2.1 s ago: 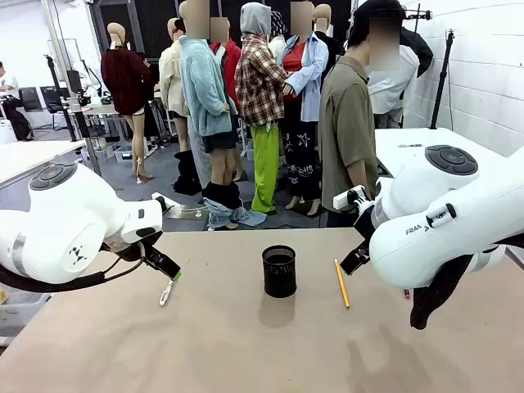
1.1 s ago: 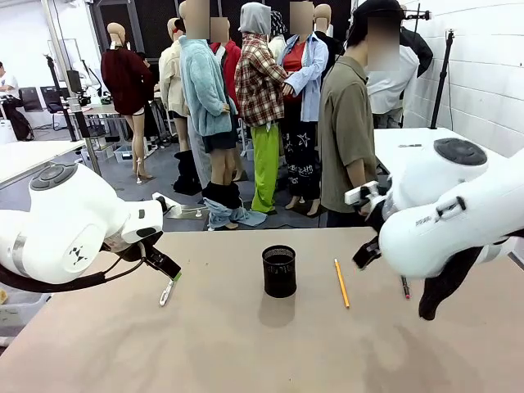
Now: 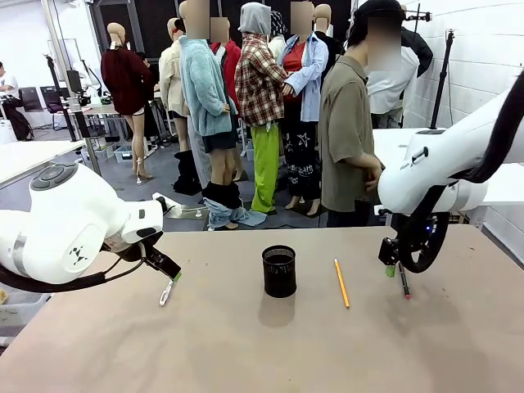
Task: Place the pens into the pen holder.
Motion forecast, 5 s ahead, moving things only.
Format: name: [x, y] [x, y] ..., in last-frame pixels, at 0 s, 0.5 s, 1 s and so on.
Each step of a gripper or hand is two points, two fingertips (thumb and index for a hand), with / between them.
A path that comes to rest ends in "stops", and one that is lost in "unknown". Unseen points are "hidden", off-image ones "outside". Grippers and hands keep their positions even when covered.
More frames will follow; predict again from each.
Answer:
black pen with red ends: [404, 280] [404, 280] [404, 281] [401, 276] [368, 241] [326, 219] [287, 214] [265, 217] [267, 235] [274, 248] [279, 263]
robot's right gripper: [421, 269]/[390, 275] [419, 277]/[390, 281] [412, 281]/[397, 283] [404, 281]/[400, 282] [376, 242]/[373, 243] [308, 202]/[307, 204] [271, 205]/[271, 206] [262, 220]/[262, 221] [266, 236]/[266, 238] [271, 249]/[271, 251] [280, 243]/[280, 251]

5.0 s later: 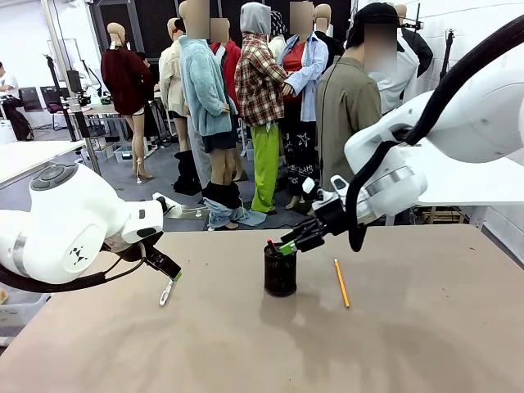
yellow pencil: [341, 283] [341, 283] [341, 283] [341, 283] [341, 283] [341, 283] [341, 283] [341, 283] [341, 284] [341, 283] [347, 272]
short yellow pencil: hidden hidden hidden hidden hidden hidden hidden [297, 160] [289, 167] [290, 180] [271, 186]
white pen: [410, 146] hidden hidden hidden hidden hidden hidden hidden [289, 168] [291, 181] [274, 186]
hand on the left: outside outside outside outside outside outside outside [301, 157]/[299, 165] [291, 164]/[290, 172] [295, 177]/[292, 185] [274, 182]/[272, 190]
hand on the right: outside outside outside outside outside outside outside [302, 157]/[301, 165] [295, 165]/[294, 174] [299, 179]/[300, 188] [282, 186]/[283, 194]
robot's right gripper: [280, 243]/[280, 251] [343, 217]/[337, 228] [377, 224]/[364, 233] [373, 231]/[356, 238] [357, 254]/[336, 263] [357, 269]/[333, 276] [350, 274]/[326, 280] [350, 282]/[326, 288] [346, 282]/[331, 286] [339, 284]/[337, 285] [346, 276]/[344, 277]

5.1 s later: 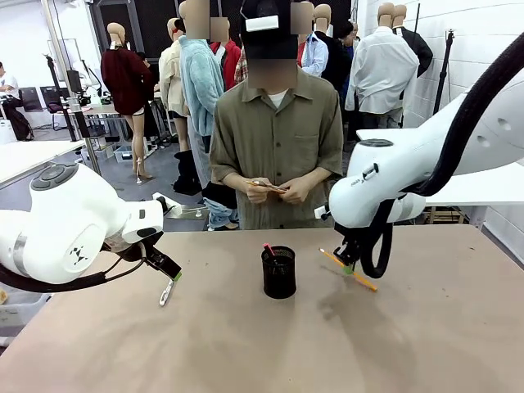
yellow pencil: [348, 269] [336, 254] [320, 242] [315, 238] [325, 235] [363, 229] [419, 230] [404, 210] [352, 190] [310, 195] [289, 204]
short yellow pencil: [268, 187] [266, 188] [267, 188] [269, 191] [265, 203] [278, 238] [282, 263] stops
white pen: [270, 188] [269, 189] [269, 189] [273, 193] [271, 208] [281, 242] [285, 265] stops
dark pen with blue end: [273, 188] [271, 190] [272, 190] [275, 194] [272, 210] [280, 246] [282, 270] [278, 274] stops
hand on the left: [270, 183]/[268, 191] [271, 184]/[269, 192] [272, 184]/[270, 192] [274, 187]/[272, 195] [275, 201]/[268, 211] [288, 236]/[278, 243] [293, 256]/[282, 263] [269, 186]/[264, 192] [249, 232]/[243, 240] [236, 240]/[231, 248] [238, 240]/[234, 248]
hand on the right: [279, 188]/[280, 196] [278, 189]/[278, 198] [278, 190]/[278, 199] [292, 198]/[292, 206] [300, 199]/[300, 206] [304, 197]/[303, 205] [304, 197]/[304, 205] [304, 203]/[304, 210] [291, 209]/[291, 215] [282, 209]/[283, 216] [294, 213]/[295, 220]
robot's right gripper: [348, 271]/[347, 272] [317, 251]/[316, 253] [322, 247]/[322, 248] [313, 241]/[314, 243] [321, 239]/[322, 241] [361, 232]/[363, 233] [415, 236]/[416, 237] [398, 216]/[399, 218] [346, 194]/[346, 196] [308, 202]/[308, 204] [287, 212]/[286, 213]

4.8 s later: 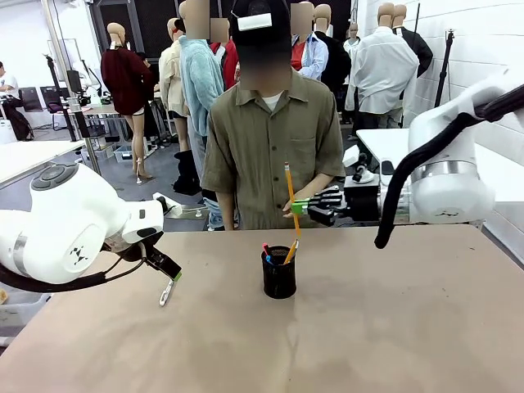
yellow pencil: [292, 201] [283, 210] [273, 219] [269, 231] [271, 246] [273, 259] stops
hand on the left: [235, 241]/[231, 249] [242, 239]/[238, 247] [248, 236]/[245, 246] [252, 234]/[249, 244] [253, 232]/[250, 243] stops
hand on the right: [283, 210]/[284, 217] [310, 217]/[311, 225] [337, 224]/[338, 233] [354, 227]/[355, 237] stops
robot's left gripper: [177, 277]/[153, 261] [177, 277]/[153, 261] [177, 277]/[153, 261] [177, 277]/[153, 261] [177, 277]/[153, 261] [177, 277]/[153, 261] [177, 277]/[153, 261] [178, 277]/[153, 261] [178, 277]/[153, 261] [177, 280]/[152, 266] [187, 280]/[161, 270]
robot's right gripper: [293, 206]/[292, 207] [276, 221]/[275, 222] [268, 225]/[267, 226] [268, 231]/[267, 232] [270, 230]/[266, 236] [295, 210]/[288, 219] [362, 197]/[354, 204] [407, 200]/[394, 205] [424, 220]/[408, 224] stops

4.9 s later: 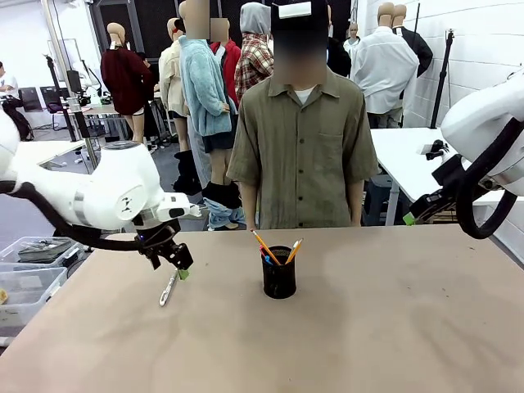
white and gray pen: [169, 287] [169, 287] [169, 287] [169, 287] [173, 283] [188, 256] [211, 220] [224, 209] [249, 209] [262, 210] [274, 212]
robot's left gripper: [184, 277]/[158, 267] [186, 288]/[160, 279] [181, 293]/[157, 286] [176, 290]/[164, 286] [174, 290]/[170, 289] [187, 260]/[184, 259] [214, 219]/[212, 217] [227, 213]/[227, 211] [247, 213]/[247, 211] [258, 214]/[258, 212] [277, 211]/[278, 209]

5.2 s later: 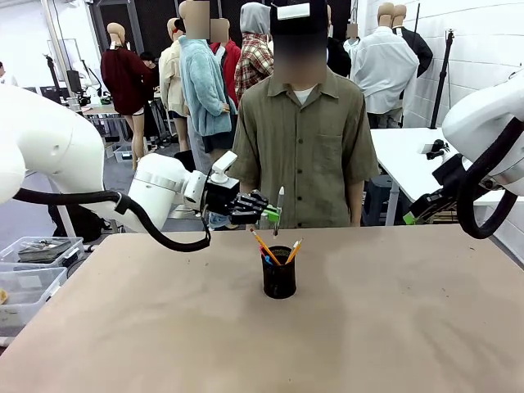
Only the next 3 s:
white and gray pen: [279, 212] [282, 222] [284, 231] [282, 251] [278, 273] stops
robot's left gripper: [280, 218]/[282, 216] [285, 232]/[287, 229] [287, 236]/[290, 234] [284, 241]/[291, 233] [274, 232]/[286, 220] [234, 195]/[241, 186] [185, 225]/[182, 219]

